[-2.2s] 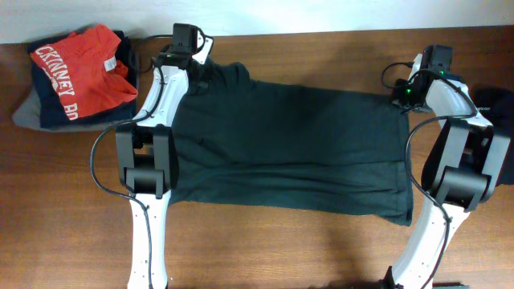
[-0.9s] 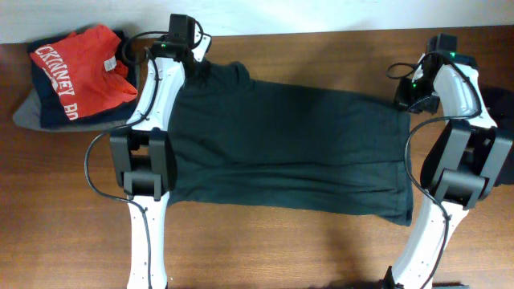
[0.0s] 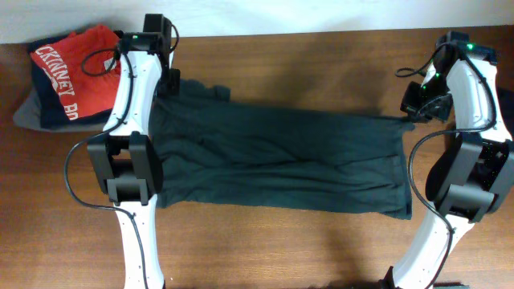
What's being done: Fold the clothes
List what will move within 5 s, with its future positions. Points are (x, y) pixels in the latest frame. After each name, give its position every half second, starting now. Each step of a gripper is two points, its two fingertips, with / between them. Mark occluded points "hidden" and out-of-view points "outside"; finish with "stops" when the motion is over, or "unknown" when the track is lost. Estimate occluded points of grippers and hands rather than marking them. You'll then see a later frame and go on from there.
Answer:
dark green t-shirt: (277, 154) (277, 156) (276, 161) (275, 167) (273, 171) stops
robot's left gripper: (159, 95)/(159, 95) (161, 98)/(161, 98) (171, 109)/(171, 109) (163, 125)/(163, 125) (165, 147)/(165, 147) (163, 160)/(163, 160) (154, 166)/(158, 166) (143, 168)/(163, 167) (133, 142)/(158, 141) (136, 104)/(165, 103) (148, 111)/(174, 109)
robot's right gripper: (411, 122)/(411, 122) (418, 125)/(418, 125) (429, 124)/(430, 124) (423, 145)/(423, 146) (420, 156)/(420, 156) (420, 156)/(420, 156) (428, 164)/(432, 166) (411, 156)/(448, 174) (403, 147)/(439, 167) (391, 143)/(426, 160) (372, 139)/(407, 153)

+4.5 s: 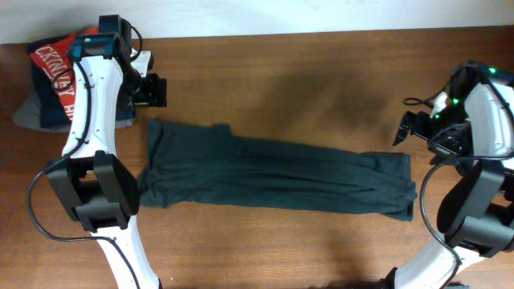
robot's left gripper: (135, 105)/(166, 104) (146, 109)/(172, 107) (164, 124)/(188, 123) (160, 127)/(183, 126) (165, 130)/(178, 130) (171, 132)/(171, 132) (166, 135)/(166, 135) (167, 139)/(167, 139) (163, 150)/(163, 150) (164, 179)/(164, 179) (153, 187)/(153, 187)
robot's right gripper: (393, 143)/(428, 161) (372, 139)/(407, 153) (371, 139)/(407, 153) (371, 139)/(407, 153) (371, 140)/(407, 153) (371, 140)/(407, 153) (370, 144)/(405, 158) (368, 148)/(403, 164) (373, 149)/(410, 165) (374, 154)/(413, 170) (374, 153)/(412, 170)

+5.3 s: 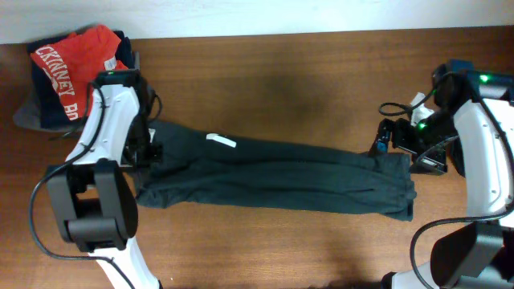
robot's left gripper: (143, 186)/(143, 186) (135, 187)/(137, 186) (136, 178)/(139, 177) (119, 183)/(159, 178) (141, 177)/(178, 175) (167, 168)/(192, 177) (172, 174)/(195, 183) (177, 174)/(191, 179) (179, 174)/(190, 179) (184, 174)/(186, 175) (185, 174)/(185, 174)
robot's right gripper: (369, 154)/(408, 170) (349, 149)/(387, 160) (348, 148)/(387, 158) (347, 146)/(386, 157) (333, 139)/(370, 146) stops

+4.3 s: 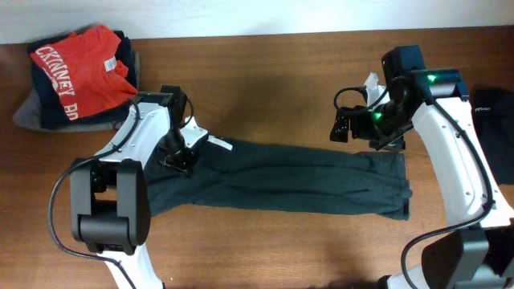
robot's left gripper: (180, 172)/(190, 177) (185, 174)/(185, 174) (185, 175)/(185, 175) (179, 157)/(188, 162) (183, 174)/(193, 179) (188, 179)/(195, 183) (189, 179)/(189, 179) (191, 171)/(191, 171) (191, 163)/(191, 163) (194, 157)/(194, 158) (189, 143)/(205, 158)

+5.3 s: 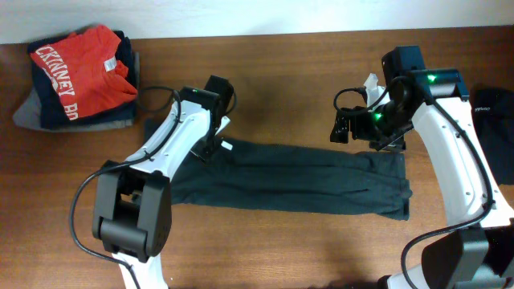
robot's left gripper: (179, 141)/(201, 159) (152, 155)/(181, 167) (158, 163)/(183, 174) (163, 166)/(172, 170) (166, 172)/(167, 173) (166, 169)/(166, 169) (163, 157)/(165, 158) (145, 151)/(180, 165) (149, 125)/(189, 130) (167, 132)/(206, 132) (171, 134)/(209, 133)
robot's right gripper: (332, 138)/(369, 145) (332, 138)/(369, 144) (332, 138)/(369, 143) (331, 145)/(368, 151) (331, 145)/(367, 150) (331, 144)/(367, 150) (331, 143)/(367, 149) (332, 143)/(369, 149) (377, 138)/(417, 150) (425, 146)/(464, 165) (421, 165)/(449, 186)

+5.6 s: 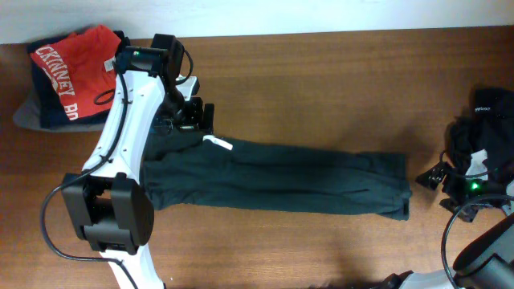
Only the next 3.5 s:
dark green t-shirt: (267, 175) (267, 175) (267, 175) (267, 175) (273, 176) (294, 175) (294, 176) (285, 176)
robot's right gripper: (417, 180)/(440, 203) (402, 185)/(421, 207) (394, 178)/(410, 195) (373, 180)/(385, 189) (383, 189)/(384, 190) (422, 176)/(423, 177) (408, 178)/(409, 178) (378, 176)/(379, 176)

